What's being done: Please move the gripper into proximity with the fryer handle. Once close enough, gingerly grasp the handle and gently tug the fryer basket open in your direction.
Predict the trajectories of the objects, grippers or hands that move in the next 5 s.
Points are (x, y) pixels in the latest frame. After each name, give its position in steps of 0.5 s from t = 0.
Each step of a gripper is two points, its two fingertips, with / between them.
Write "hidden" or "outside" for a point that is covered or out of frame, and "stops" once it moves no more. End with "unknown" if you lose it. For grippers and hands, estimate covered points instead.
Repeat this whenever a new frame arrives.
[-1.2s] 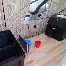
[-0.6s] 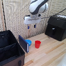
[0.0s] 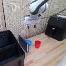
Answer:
gripper: (34, 27)/(29, 28) (36, 28)/(30, 29) (37, 30)/(31, 29) (38, 31)/(33, 30) (40, 32)/(35, 30) (44, 31)/(39, 30) (48, 31)/(44, 29) (52, 29)/(47, 28) (53, 30)/(48, 28) (55, 31)/(51, 29) (55, 31)/(51, 29)

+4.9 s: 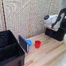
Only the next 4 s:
black air fryer basket: (57, 31) (57, 31) (57, 31) (57, 31) (56, 32) (55, 32) (54, 33) (51, 35) (50, 35)
gripper: (55, 31)/(51, 29) (54, 31)/(50, 29) (54, 31)/(49, 30) (54, 31)/(52, 30) (54, 31)/(52, 31) (53, 32)/(51, 31) (50, 34)/(48, 33) (46, 36)/(44, 35) (45, 36)/(42, 35)

